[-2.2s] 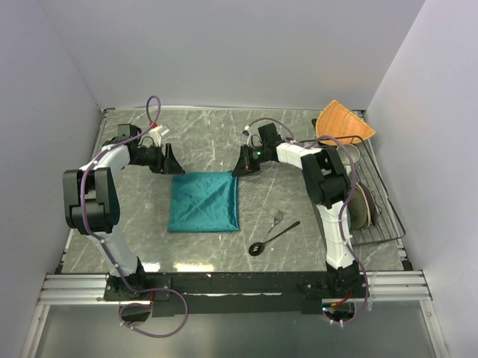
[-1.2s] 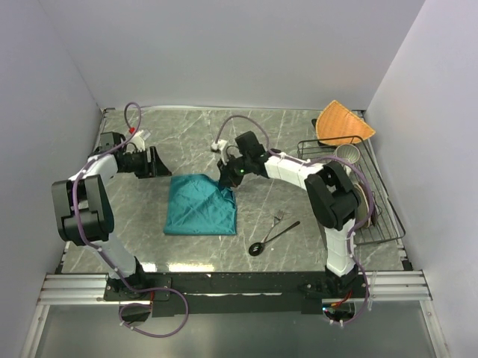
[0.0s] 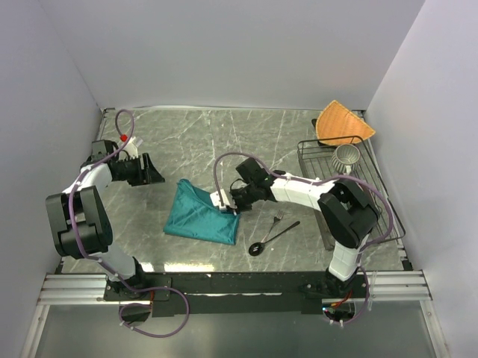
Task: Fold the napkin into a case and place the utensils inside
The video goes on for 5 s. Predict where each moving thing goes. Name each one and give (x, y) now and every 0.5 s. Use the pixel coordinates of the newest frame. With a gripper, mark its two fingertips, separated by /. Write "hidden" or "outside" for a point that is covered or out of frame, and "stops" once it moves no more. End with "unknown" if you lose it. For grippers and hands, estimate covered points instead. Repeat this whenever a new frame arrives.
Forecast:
robot's left gripper: (154, 181)/(164, 180) (156, 182)/(164, 183) (172, 182)/(180, 187) (190, 187)/(195, 193) (185, 191)/(186, 193) (175, 179)/(179, 181) (194, 192)/(196, 193) (193, 199)/(194, 199) stops
robot's right gripper: (227, 211)/(227, 211) (230, 217)/(230, 217) (232, 221)/(232, 221) (233, 221)/(233, 221) (231, 215)/(231, 215) (233, 202)/(233, 202) (233, 202)/(233, 202) (238, 203)/(233, 193) (236, 178)/(239, 174) (235, 187)/(240, 187) (233, 190)/(237, 191)

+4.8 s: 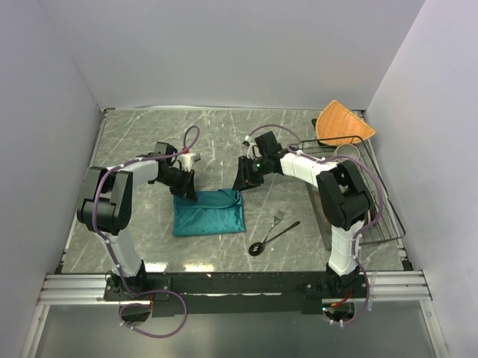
robot's left gripper: (196, 200)/(197, 200) (196, 200)/(197, 200) (196, 200)/(197, 200) (184, 194)/(192, 195) (187, 184)/(193, 188) (192, 197)/(194, 199) (187, 191)/(193, 197) (195, 199)/(199, 206) (194, 218)/(195, 220) (194, 215)/(196, 220) (197, 201)/(201, 208)
robot's right gripper: (233, 189)/(238, 189) (234, 194)/(236, 194) (237, 201)/(237, 201) (238, 202)/(238, 202) (236, 196)/(236, 196) (236, 196)/(236, 196) (237, 195)/(237, 195) (238, 195)/(238, 195) (240, 192)/(240, 192) stops

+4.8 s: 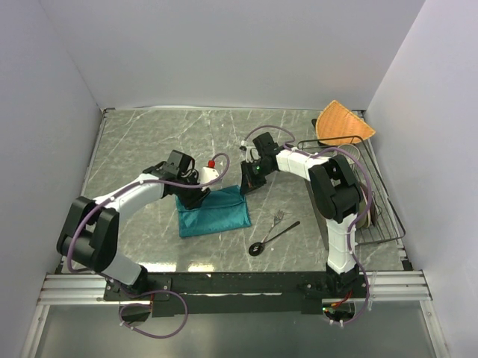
robot's left gripper: (197, 199)/(201, 207) (199, 203)/(202, 210) (198, 204)/(202, 210) (198, 204)/(202, 212) (198, 204)/(203, 211) (201, 193)/(206, 198) (195, 199)/(200, 198) (214, 190)/(218, 189) (214, 199)/(218, 196) (215, 207)/(220, 218) (222, 231)/(223, 240)

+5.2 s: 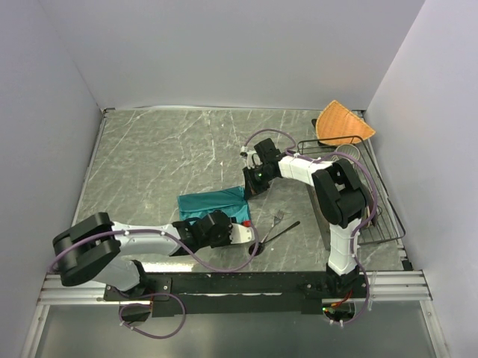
teal cloth napkin: (214, 211) (214, 210) (213, 207) (213, 207) (212, 207) (212, 207) (212, 208) (212, 208) (212, 206) (210, 203) (211, 200)
robot's left gripper: (226, 226)/(227, 235) (229, 227)/(229, 228) (224, 224)/(224, 224) (224, 221)/(224, 225) (226, 224)/(226, 224) (226, 216)/(226, 216) (221, 221)/(223, 230) (225, 220)/(226, 224) (223, 215)/(223, 215) (223, 201)/(223, 201) (220, 192)/(220, 192)

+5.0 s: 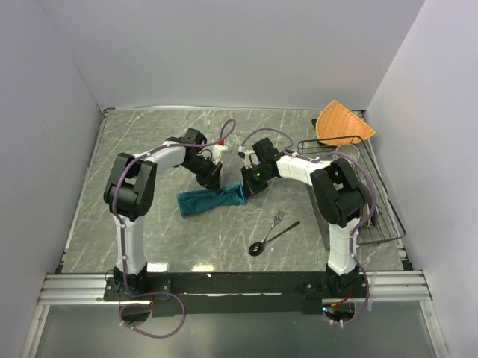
robot's left gripper: (220, 192)/(220, 192) (220, 194)/(220, 194) (220, 195)/(220, 195) (220, 195)/(220, 195) (220, 194)/(220, 194) (199, 175)/(205, 178) (179, 195)/(189, 198) (181, 200)/(185, 201) (180, 199)/(180, 199) (181, 180)/(191, 184) (213, 181)/(220, 189)
robot's right gripper: (244, 198)/(244, 198) (245, 198)/(245, 198) (245, 190)/(257, 186) (228, 196)/(239, 186) (234, 193)/(234, 193) (235, 193)/(235, 193) stops

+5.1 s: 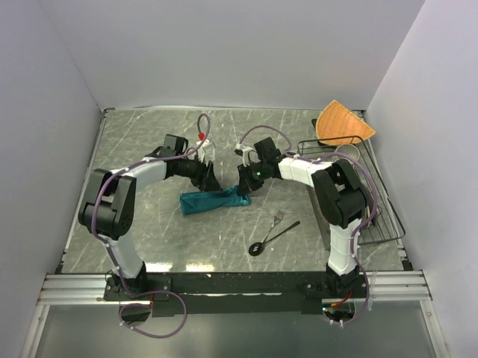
teal cloth napkin: (214, 200) (214, 200) (214, 200) (214, 200) (213, 203) (213, 205) (213, 206) (212, 208) stops
robot's left gripper: (216, 182)/(222, 190) (227, 187)/(232, 195) (230, 185)/(234, 192) (233, 189)/(233, 189) (231, 194)/(231, 194) (232, 200)/(232, 200) (231, 204)/(231, 204) (230, 207)/(230, 207) stops
robot's right gripper: (238, 194)/(238, 194) (238, 193)/(238, 193) (238, 193)/(238, 193) (236, 193)/(238, 192) (239, 187)/(244, 186) (241, 193)/(241, 193) (240, 196)/(241, 196) (238, 190)/(239, 189) (234, 196)/(237, 195) stops

